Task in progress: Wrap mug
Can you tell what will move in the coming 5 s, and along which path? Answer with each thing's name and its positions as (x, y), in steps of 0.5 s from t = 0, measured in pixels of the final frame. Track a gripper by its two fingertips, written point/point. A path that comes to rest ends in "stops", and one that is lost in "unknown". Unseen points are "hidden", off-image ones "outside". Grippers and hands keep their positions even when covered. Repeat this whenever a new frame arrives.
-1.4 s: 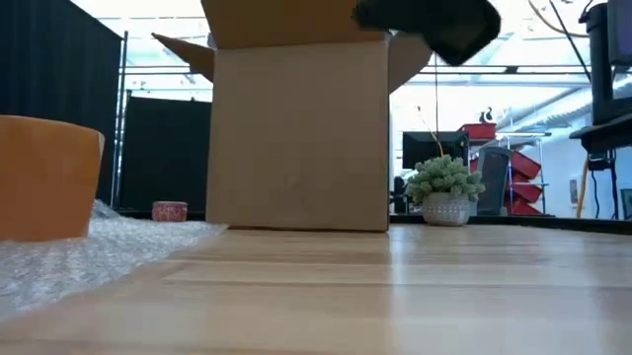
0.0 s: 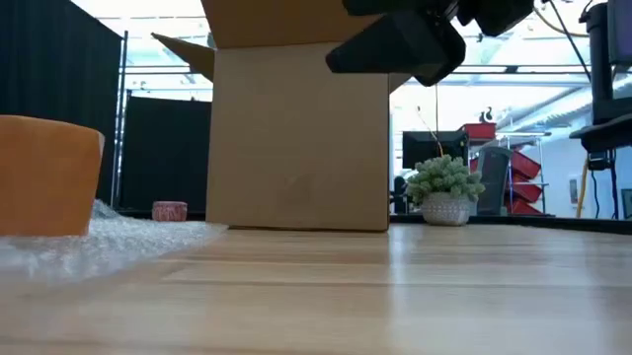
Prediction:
orange mug: (39, 178) (39, 178) (39, 178) (39, 178) (39, 178) (39, 178) (39, 178) (39, 178) (52, 177) (67, 176) (83, 175)
clear bubble wrap sheet: (71, 242) (81, 213) (91, 185) (99, 165) (99, 175) (99, 179) (99, 179) (99, 179) (97, 176) (96, 171) (94, 166)
left gripper: outside outside outside (114, 112)/(121, 108) (117, 136)/(128, 133) (116, 97)/(129, 93) (113, 45)/(124, 41) outside outside outside outside
right gripper: (332, 71)/(327, 60) (325, 96)/(320, 85) (319, 120)/(313, 110) (312, 142)/(305, 132) (306, 148)/(299, 139) (293, 129)/(284, 113) (216, 94)/(209, 72) (67, 82)/(74, 71) (51, 109)/(69, 99) (69, 145)/(96, 134) (86, 180)/(123, 170)

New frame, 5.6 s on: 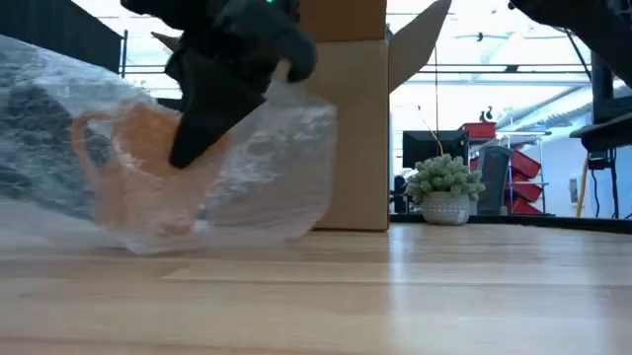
orange mug: (153, 173) (160, 167) (150, 165) (141, 163) (135, 162) (133, 162) (131, 162) (135, 162) (138, 164) (137, 165) (151, 166)
clear bubble wrap sheet: (153, 154) (183, 148) (182, 149) (181, 149) (181, 151) (181, 154) (181, 158) (158, 148) (158, 144) stops
right gripper: (176, 166)/(193, 151) (215, 152)/(229, 138) outside outside outside outside (188, 89)/(235, 97) (168, 133)/(188, 133) (163, 158)/(181, 158) (181, 133)/(196, 133) (179, 147)/(194, 147)

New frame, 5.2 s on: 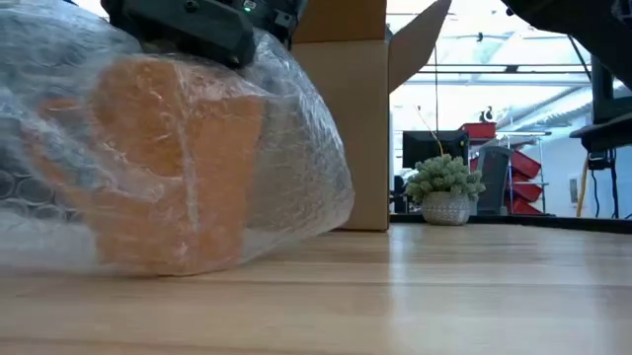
orange mug: (161, 166) (163, 166) (163, 166) (163, 166) (164, 166) (170, 168) (171, 168) (165, 164) (168, 166) (171, 169) (175, 170)
right gripper: (173, 163)/(188, 163) (170, 167)/(185, 167) (170, 165)/(185, 165) (178, 153)/(193, 153) (184, 150)/(198, 150) (191, 147)/(206, 147) (202, 94)/(219, 94) (197, 113)/(213, 113) (190, 131)/(206, 131) (183, 149)/(198, 149) (182, 159)/(197, 159)

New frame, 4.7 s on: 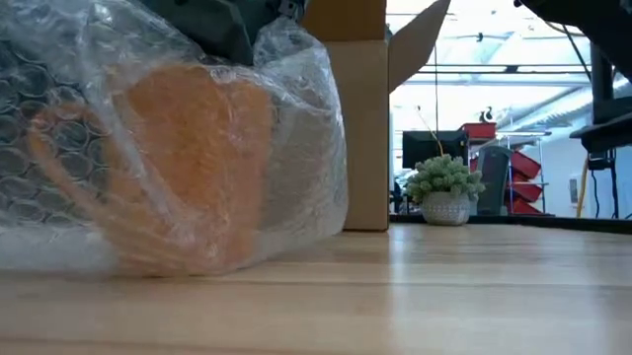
orange mug: (173, 170) (177, 170) (177, 170) (177, 170) (177, 170) (183, 171) (189, 171) (192, 170) (196, 170) stops
clear bubble wrap sheet: (162, 141) (165, 141) (165, 141) (165, 141) (165, 141) (168, 143) (170, 144) (170, 143) (171, 144) stops
left gripper: (107, 47)/(117, 42) (107, 47)/(117, 42) (107, 47)/(117, 42) (101, 47)/(112, 42) (90, 47)/(106, 42) (72, 47)/(98, 42) (66, 52)/(98, 47) (68, 60)/(105, 55) (73, 69)/(109, 64) (82, 81)/(110, 76) (88, 83)/(110, 78)
right gripper: (181, 156)/(196, 156) (183, 161)/(197, 161) (183, 162)/(197, 162) (183, 163)/(197, 163) (183, 164)/(197, 164) (187, 166)/(202, 166) (192, 167)/(206, 167) (193, 166)/(208, 166) (197, 166)/(211, 166) (201, 167)/(216, 167) (202, 168)/(217, 168)

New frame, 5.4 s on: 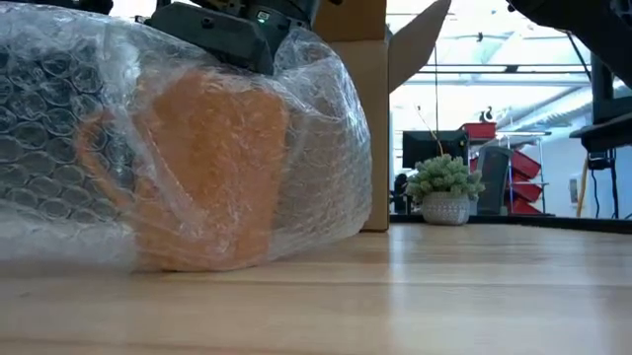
orange mug: (199, 171) (199, 171) (208, 172) (210, 172) (214, 172) (216, 173) (220, 174) (228, 177) (233, 178) stops
clear bubble wrap sheet: (175, 146) (175, 146) (179, 148) (184, 151) (188, 150) (190, 150) (189, 154) (188, 164) stops
left gripper: (91, 79)/(107, 75) (107, 56)/(118, 49) (134, 59)/(142, 50) (144, 59)/(151, 49) (148, 59)/(155, 48) (148, 59)/(155, 47) (148, 59)/(155, 47) (148, 59)/(155, 46) stops
right gripper: (202, 168)/(217, 168) (201, 168)/(216, 168) (212, 169)/(227, 169) (219, 148)/(234, 148) (231, 126)/(245, 126) (233, 69)/(246, 69) (214, 43)/(225, 45) (199, 82)/(210, 85) (195, 97)/(206, 101) (205, 91)/(218, 97) (239, 89)/(255, 93)

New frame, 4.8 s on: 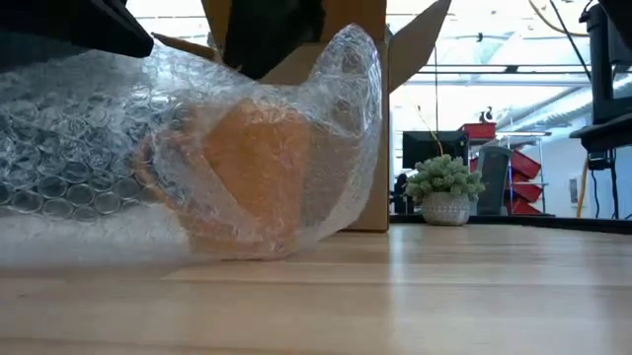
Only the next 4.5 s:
orange mug: (235, 178) (235, 178) (230, 178) (229, 178) (238, 178) (247, 178) (257, 177) (267, 177) (274, 177) (275, 177)
clear bubble wrap sheet: (186, 158) (188, 164) (184, 167) (183, 167) (186, 168) (189, 168) (194, 169) (198, 169) stops
right gripper: (227, 76)/(245, 81) (256, 109)/(270, 110) (252, 110)/(266, 111) (248, 110)/(261, 111) (256, 112)/(270, 113) (261, 131)/(276, 132) (273, 128)/(287, 128) (285, 116)/(299, 117) (286, 98)/(300, 100) (310, 85)/(321, 89)

